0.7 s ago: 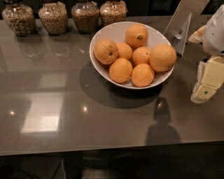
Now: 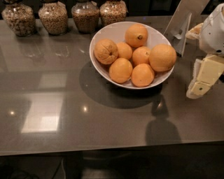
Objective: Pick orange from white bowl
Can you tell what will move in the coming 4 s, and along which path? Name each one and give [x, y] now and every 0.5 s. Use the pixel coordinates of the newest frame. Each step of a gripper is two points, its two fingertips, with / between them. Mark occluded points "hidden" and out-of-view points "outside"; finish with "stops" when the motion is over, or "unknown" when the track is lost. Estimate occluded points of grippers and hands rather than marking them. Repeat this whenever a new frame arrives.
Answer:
large orange: [163, 58] [163, 58] [163, 58] [163, 58] [163, 58] [163, 58] [163, 58] [162, 57] [162, 53]
robot gripper: [190, 97]/[187, 36] [179, 88]/[176, 34] [168, 79]/[165, 31] [160, 73]/[158, 30] [160, 74]/[158, 34] [159, 74]/[158, 39] [158, 73]/[158, 44] [157, 72]/[158, 44] [157, 69]/[157, 40]

